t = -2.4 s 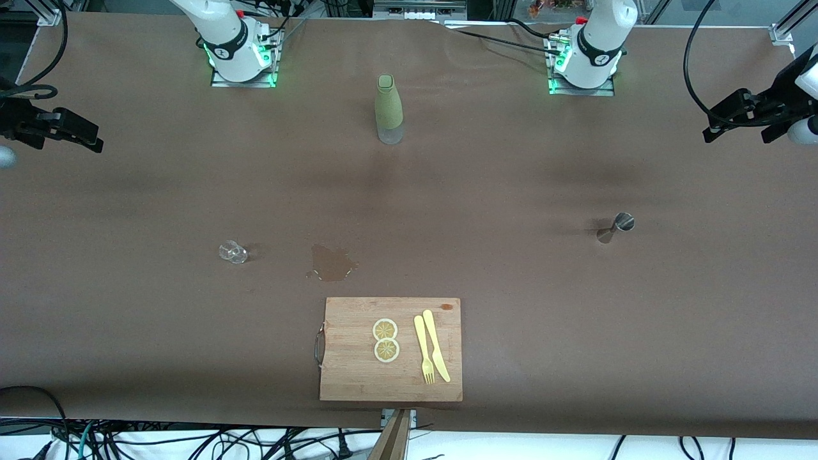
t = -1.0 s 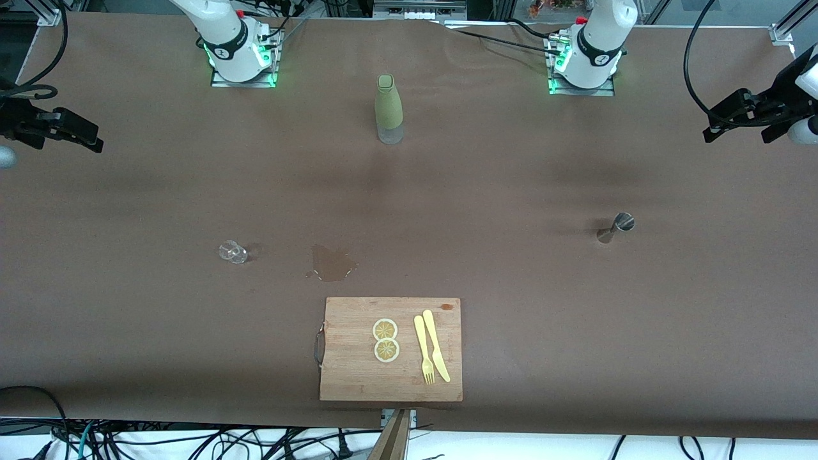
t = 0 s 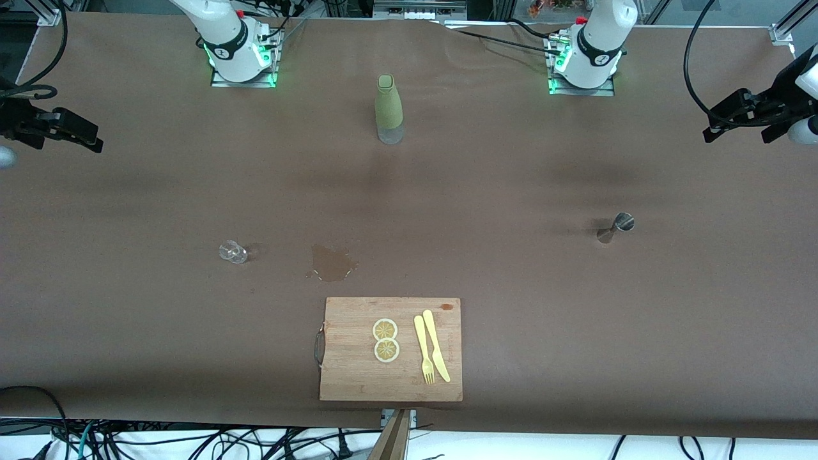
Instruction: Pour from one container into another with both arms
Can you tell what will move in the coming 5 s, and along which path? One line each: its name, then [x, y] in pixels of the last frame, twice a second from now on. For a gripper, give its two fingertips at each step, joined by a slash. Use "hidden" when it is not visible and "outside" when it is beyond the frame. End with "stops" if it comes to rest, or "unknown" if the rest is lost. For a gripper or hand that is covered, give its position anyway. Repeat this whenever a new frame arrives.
robot's left gripper: [707, 137]/[761, 137] [709, 135]/[763, 135] [709, 135]/[763, 135] [709, 135]/[763, 135] [709, 135]/[763, 135] [718, 137]/[772, 141] [746, 160]/[794, 178] [743, 183]/[778, 209] [718, 200]/[735, 233] [679, 211]/[683, 246] [644, 207]/[643, 239]
robot's right gripper: [43, 144]/[97, 148] [43, 144]/[97, 148] [43, 144]/[97, 148] [43, 144]/[97, 148] [43, 144]/[97, 148] [42, 144]/[97, 148] [36, 148]/[89, 154] [72, 188]/[119, 193] [84, 224]/[129, 215] [119, 268]/[149, 238] [173, 277]/[185, 240]

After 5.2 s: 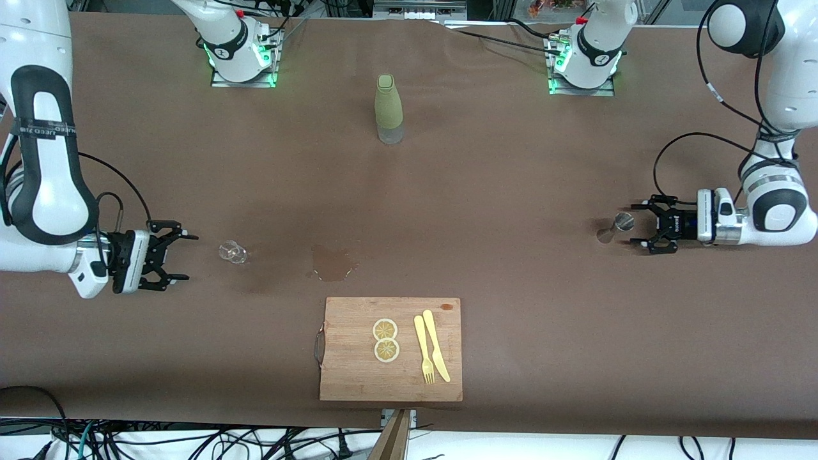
small clear glass: [234, 253] [234, 253] [234, 253] [234, 253] [234, 253] [234, 253] [234, 253] [235, 252] [233, 254] [230, 265] [228, 272]
metal jigger: [616, 227] [616, 227] [616, 227] [616, 227] [618, 227] [620, 226] [621, 225] [625, 225] [623, 226] [577, 244] [507, 253]
robot's left gripper: [631, 209]/[630, 240] [615, 214]/[616, 245] [609, 217]/[609, 243] [606, 220]/[605, 239] [606, 225]/[606, 234] [609, 224]/[609, 232] [610, 221]/[610, 229] [615, 221]/[614, 229] [613, 221]/[611, 229] [581, 239]/[580, 247] [498, 254]/[497, 263]
robot's right gripper: [187, 276]/[196, 239] [203, 274]/[208, 239] [221, 275]/[224, 241] [231, 271]/[233, 237] [236, 269]/[238, 236] [243, 267]/[245, 234] [248, 262]/[249, 239] [250, 259]/[251, 243] [252, 262]/[253, 249] [254, 275]/[255, 260] [251, 280]/[252, 264]

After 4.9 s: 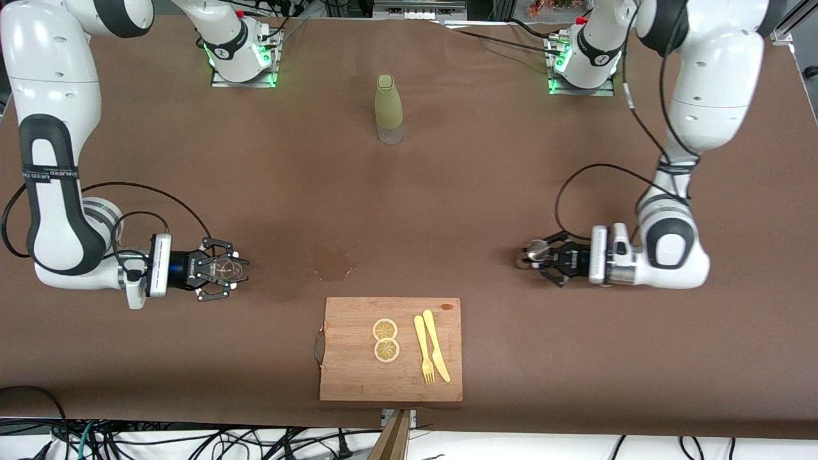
small clear glass: [227, 271] [233, 274] [249, 275] [270, 273] [287, 270] [293, 267] [301, 263] [306, 259] [310, 257] [313, 254] [318, 252]
metal jigger: [532, 253] [439, 252] [388, 249] [356, 249] [339, 249] [339, 254] [336, 254] [335, 255] [336, 257] stops
robot's left gripper: [521, 252]/[520, 261] [430, 250]/[430, 259] [388, 246]/[389, 255] [357, 248]/[360, 257] [339, 243]/[342, 251] [347, 254]/[351, 261] stops
robot's right gripper: [251, 278]/[252, 263] [257, 282]/[257, 266] [272, 284]/[272, 267] [293, 279]/[294, 262] [305, 278]/[306, 261] [307, 274]/[308, 258] [316, 269]/[316, 253] [320, 266]/[319, 250] [321, 264]/[320, 249] [326, 260]/[325, 245] [326, 258]/[324, 243]

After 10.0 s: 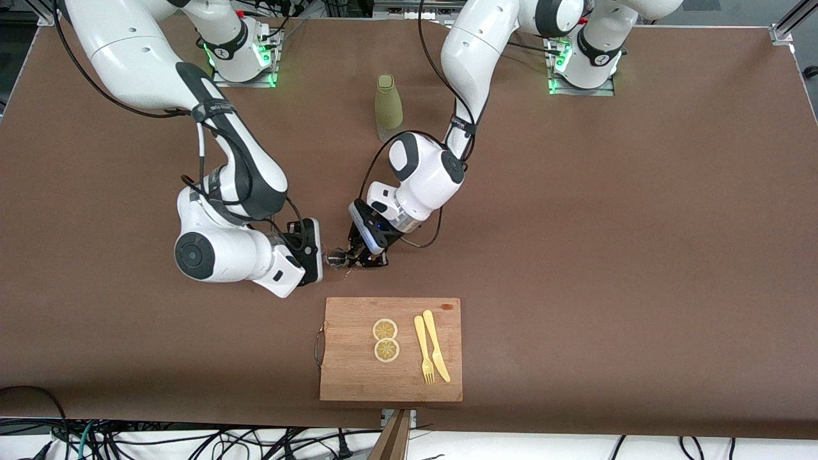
small clear glass: [320, 250] [299, 261] [277, 272] [261, 276] [253, 267] [247, 258] [243, 250] stops
metal jigger: [336, 258] [353, 271] [400, 280] [481, 268] [564, 247] [618, 232] [633, 228] stops
robot's left gripper: [346, 258]/[350, 265] [353, 271]/[357, 279] [397, 281]/[399, 290] [479, 265]/[478, 274] [562, 241]/[560, 249] [617, 228]/[615, 235] [627, 224]/[625, 231] [626, 221]/[624, 230] [638, 221]/[632, 245] [723, 251]/[727, 284] [802, 232]/[815, 270]
robot's right gripper: [318, 261]/[317, 246] [308, 269]/[307, 254] [292, 282]/[291, 266] [279, 289]/[279, 274] [271, 280]/[272, 266] [265, 267]/[265, 254] [261, 258]/[262, 245] [258, 259]/[259, 245] [244, 269]/[248, 237] [215, 270]/[220, 238] [181, 285]/[188, 250]

